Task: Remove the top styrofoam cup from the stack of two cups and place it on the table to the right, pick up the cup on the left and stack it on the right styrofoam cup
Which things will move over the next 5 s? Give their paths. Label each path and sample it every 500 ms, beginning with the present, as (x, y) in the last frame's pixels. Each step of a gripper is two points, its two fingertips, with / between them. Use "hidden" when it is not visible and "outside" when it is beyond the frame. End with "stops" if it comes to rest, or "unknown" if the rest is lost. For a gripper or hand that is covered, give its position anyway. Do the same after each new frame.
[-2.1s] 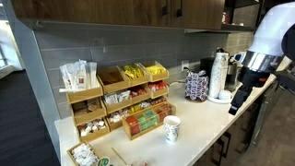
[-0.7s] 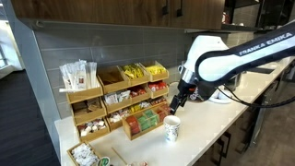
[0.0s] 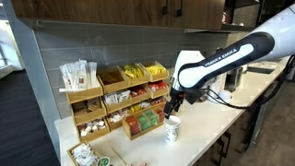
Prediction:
white patterned cup: (172, 127) (171, 127) (171, 128) (170, 127) (169, 124) (169, 121) (172, 112) (177, 105) (182, 106) (186, 107) (189, 116)
gripper: (176, 111)/(167, 118) (177, 114)/(171, 120) (176, 118)/(173, 121) (175, 118)/(175, 118) (174, 114)/(173, 114) (175, 113)/(174, 113) (177, 103)/(177, 103) (184, 93)/(184, 93) (186, 94)/(186, 94) (193, 99)/(193, 100) (196, 109)/(195, 109)

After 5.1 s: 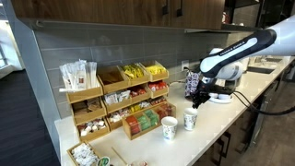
white patterned cup: (169, 128) (169, 128) (169, 128) (169, 128) (169, 128) (169, 128) (169, 128) (168, 127) (169, 120) (176, 106) (188, 101)
gripper: (196, 108)/(194, 108) (193, 100)/(184, 99) (184, 102)/(172, 101) (181, 104)/(170, 104) (179, 110)/(168, 111) (178, 115)/(168, 117) (177, 119)/(168, 121) (174, 120)/(171, 120) (173, 114)/(172, 114) (181, 96)/(181, 96) (197, 94)/(196, 94)

